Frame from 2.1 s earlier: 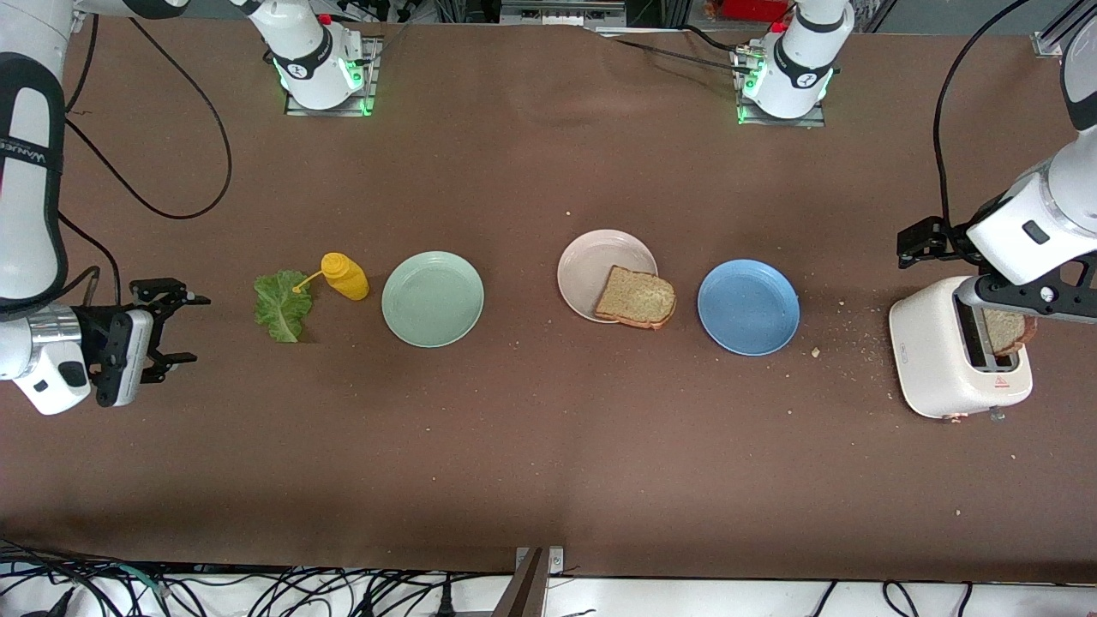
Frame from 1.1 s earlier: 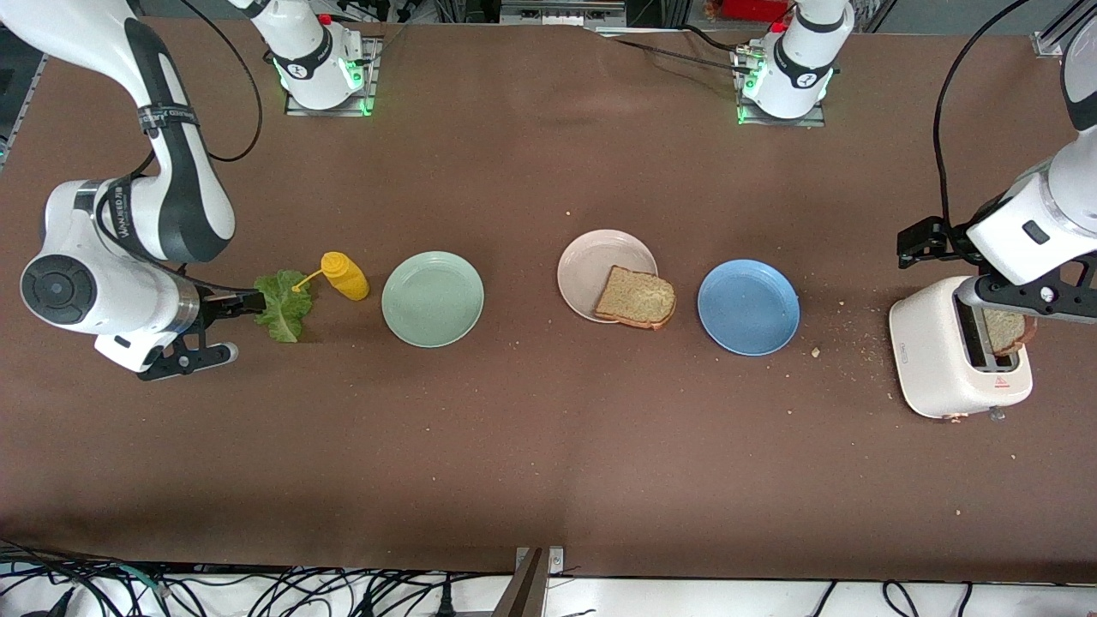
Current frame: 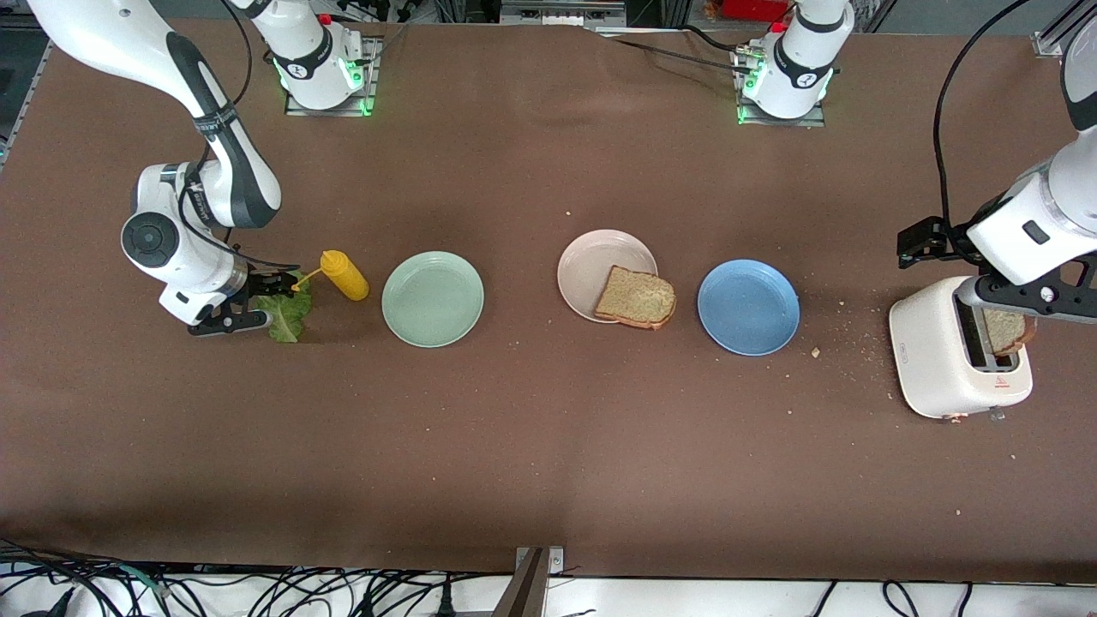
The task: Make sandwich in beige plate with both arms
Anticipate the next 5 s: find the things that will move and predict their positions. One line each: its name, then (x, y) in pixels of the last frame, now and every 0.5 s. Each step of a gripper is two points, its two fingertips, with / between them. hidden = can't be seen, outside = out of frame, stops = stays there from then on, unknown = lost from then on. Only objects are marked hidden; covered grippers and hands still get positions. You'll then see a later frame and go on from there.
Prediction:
green lettuce leaf: (283, 305) (283, 304) (282, 305) (277, 307) (259, 304) (289, 289) (422, 269) (548, 252) (605, 259) (621, 260) (614, 267)
robot's left gripper: (904, 260)/(978, 271) (904, 260)/(977, 271) (904, 260)/(977, 271) (904, 260)/(977, 271) (904, 260)/(978, 271) (904, 260)/(978, 271) (907, 261)/(981, 271) (910, 261)/(984, 272) (927, 261)/(1000, 273) stops
robot's right gripper: (242, 301)/(287, 294) (255, 306)/(298, 299) (272, 306)/(285, 304) (274, 307)/(278, 307) (242, 306)/(246, 305) (250, 288)/(254, 286) (397, 243)/(401, 241) (525, 240)/(528, 238) (592, 251)/(595, 248) (604, 250)/(607, 248) (585, 271)/(603, 256)

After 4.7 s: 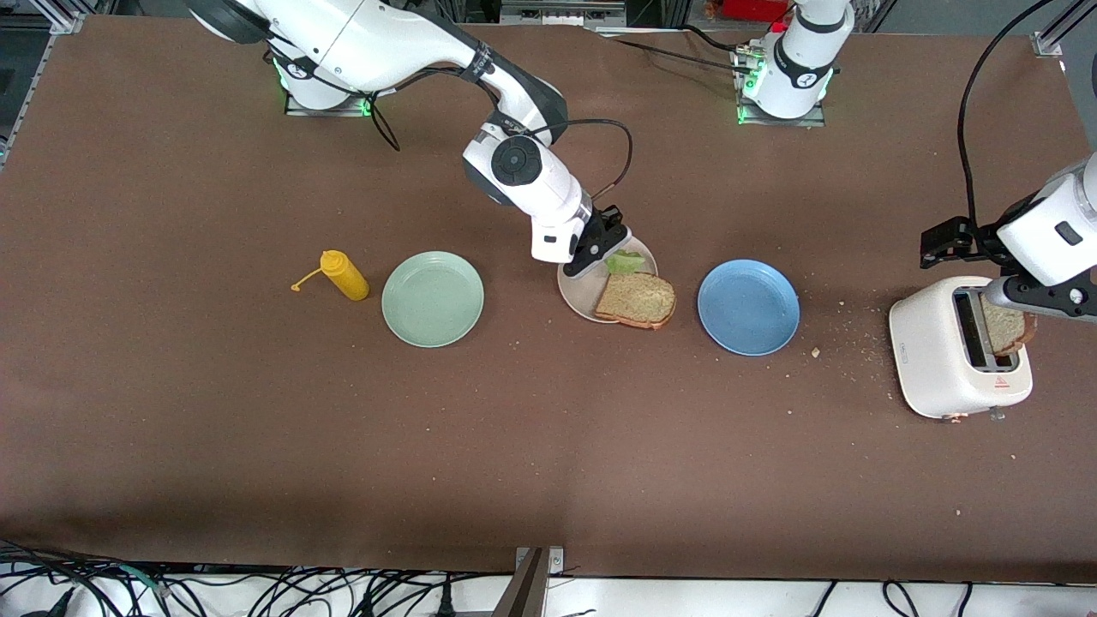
green lettuce leaf: (620, 262) (610, 270) (599, 279) (590, 268) stops
slice of brown bread: (1006, 322) (1006, 322) (1006, 322) (1006, 322) (1006, 322) (1005, 321) (1004, 319) (1009, 297) (888, 260) (748, 227) (670, 242)
robot's left gripper: (926, 261)/(999, 273) (926, 261)/(999, 273) (949, 264)/(1023, 273) (1034, 284)/outside (1001, 318)/(1059, 321) (996, 309)/(1032, 310) (1005, 308)/(1011, 308) (1020, 278)/(1026, 279) (914, 241)/(919, 242) (769, 216)/(772, 218) (655, 248)/(658, 250)
robot's right gripper: (603, 252)/(607, 249) (578, 275)/(607, 252) (568, 286)/(606, 257) (503, 282)/(546, 257) (391, 301)/(442, 277) (291, 293)/(349, 276) (212, 294)/(275, 287) (160, 256)/(225, 255) (105, 219)/(174, 223) stops

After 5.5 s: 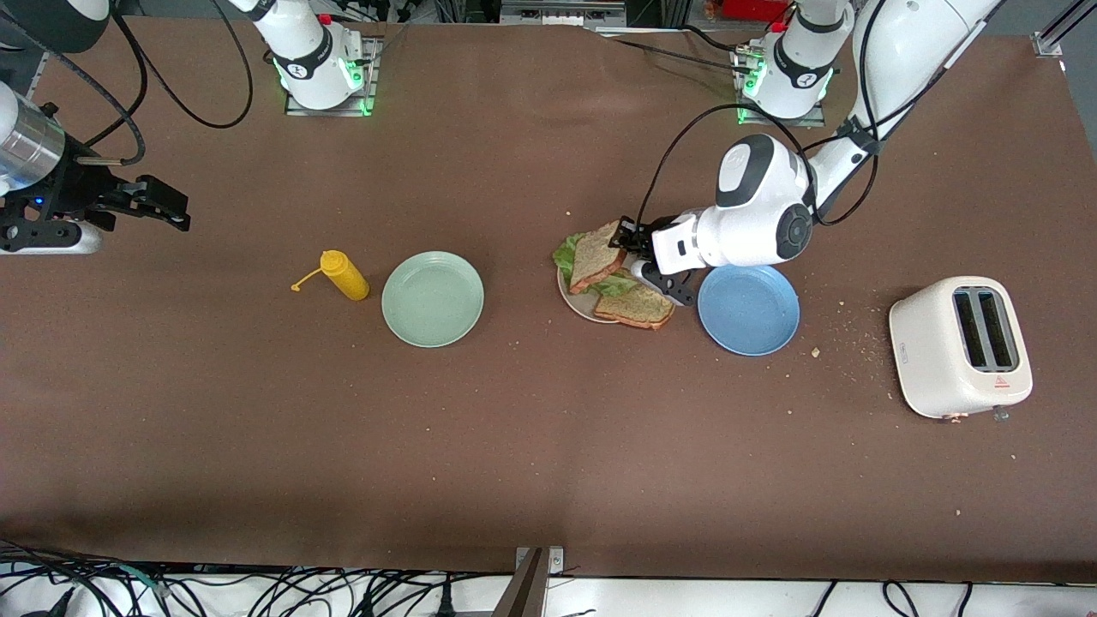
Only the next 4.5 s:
slice of brown bread: (598, 257) (605, 263) (612, 269) stops
robot's left gripper: (612, 243)/(615, 246) (616, 245)/(629, 257) (631, 253)/(659, 284) (673, 270)/(702, 304) (777, 267)/(816, 300) (836, 270)/(901, 287) (885, 242)/(955, 245) (875, 226)/(944, 228) (880, 226)/(948, 228) unknown

